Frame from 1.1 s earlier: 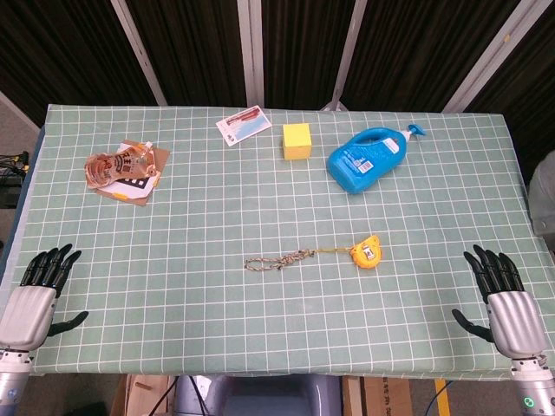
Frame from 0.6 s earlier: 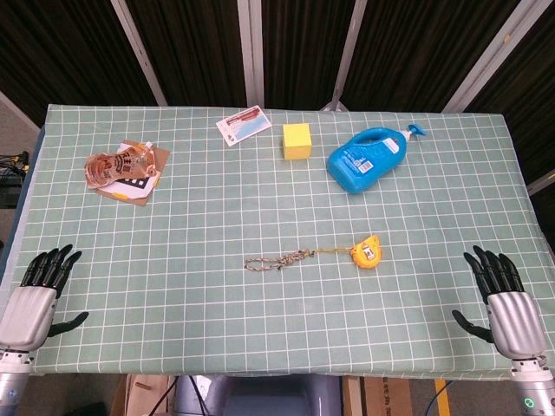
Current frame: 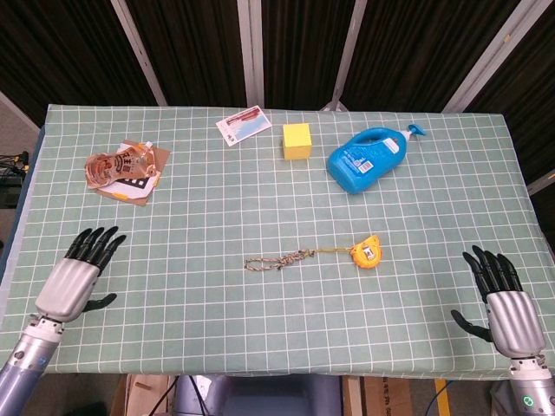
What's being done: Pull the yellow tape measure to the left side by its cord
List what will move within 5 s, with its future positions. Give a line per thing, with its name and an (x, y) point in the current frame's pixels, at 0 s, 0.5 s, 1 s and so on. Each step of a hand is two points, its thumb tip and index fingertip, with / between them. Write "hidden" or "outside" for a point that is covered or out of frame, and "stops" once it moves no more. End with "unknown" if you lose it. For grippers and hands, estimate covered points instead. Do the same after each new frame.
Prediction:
yellow tape measure with cord: (365, 253) (365, 253) (365, 253) (365, 253) (365, 253) (365, 253) (364, 253) (344, 253) (299, 253) (223, 249) (200, 248)
left robot hand: (116, 296)/(126, 236) (177, 278)/(190, 238) (231, 275)/(239, 251) (250, 272)/(256, 258) (258, 274)/(263, 264) (260, 272)/(262, 265) (256, 269)/(258, 265) (232, 256)/(234, 251) (186, 232)/(188, 227) (107, 224)/(108, 218) (87, 239)/(90, 214)

